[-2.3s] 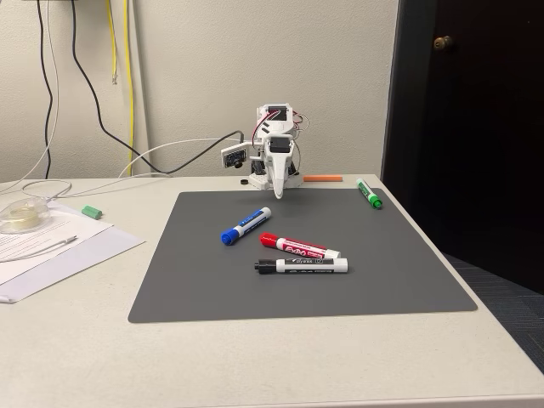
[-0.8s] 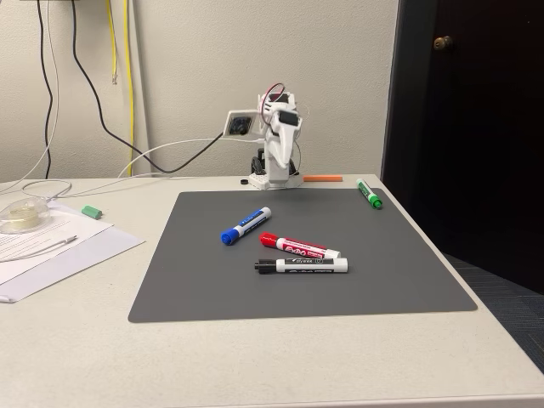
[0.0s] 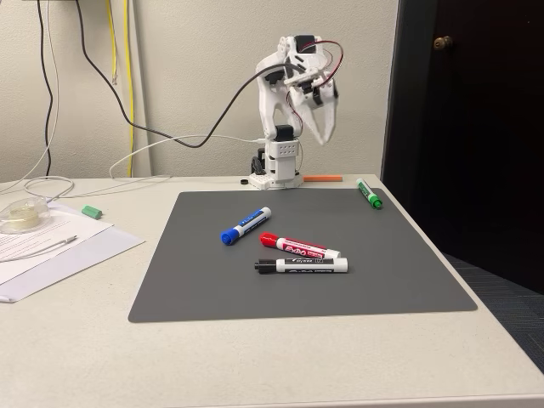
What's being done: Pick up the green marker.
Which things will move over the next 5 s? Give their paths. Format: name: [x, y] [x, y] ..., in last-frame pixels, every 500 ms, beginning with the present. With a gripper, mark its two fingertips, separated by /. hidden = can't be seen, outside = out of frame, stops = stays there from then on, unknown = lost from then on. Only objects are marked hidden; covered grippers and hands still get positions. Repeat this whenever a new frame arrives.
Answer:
white robot gripper: [322, 145]/[327, 142] [334, 155]/[338, 153] [345, 166]/[349, 163] [355, 176]/[359, 173] [340, 172]/[344, 171] [338, 174]/[342, 172] [337, 182]/[341, 180] [343, 181]/[347, 179] [347, 181]/[350, 178] [348, 182]/[360, 179] [349, 185]/[369, 181]

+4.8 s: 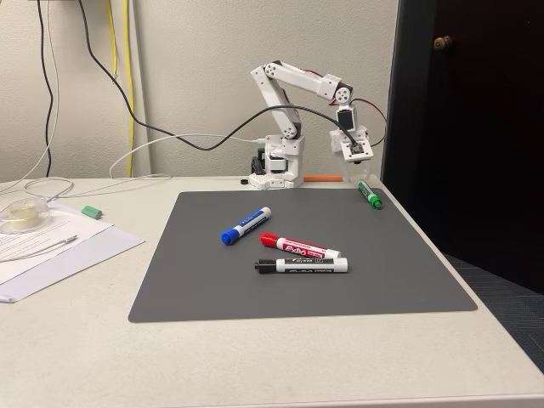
green marker: [369, 193] [369, 193] [362, 194] [354, 180] [353, 180] stops
white robot gripper: [348, 183]/[366, 179] [350, 189]/[373, 184] [349, 193]/[371, 190] [350, 193]/[360, 192] [348, 191]/[360, 190] [346, 189]/[361, 188] [343, 187]/[362, 185] [343, 188]/[361, 187] [344, 188]/[356, 188] stops

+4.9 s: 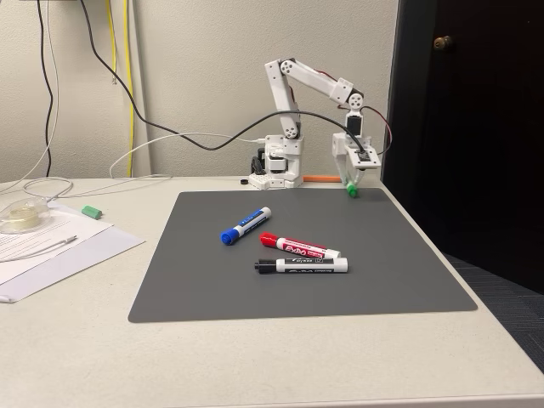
green marker: [350, 184] [353, 184] [353, 184] [353, 185] [354, 185] [355, 183] [357, 170] [358, 145] [369, 121] [347, 111] [293, 112]
white robot gripper: [344, 184]/[355, 184] [348, 182]/[360, 182] [346, 187]/[362, 186] [347, 189]/[360, 189] [349, 190]/[361, 188] [350, 188]/[362, 185] [350, 176]/[363, 172] [351, 152]/[364, 146] [361, 127]/[374, 120] [339, 118]/[347, 110] [286, 119]/[287, 109]

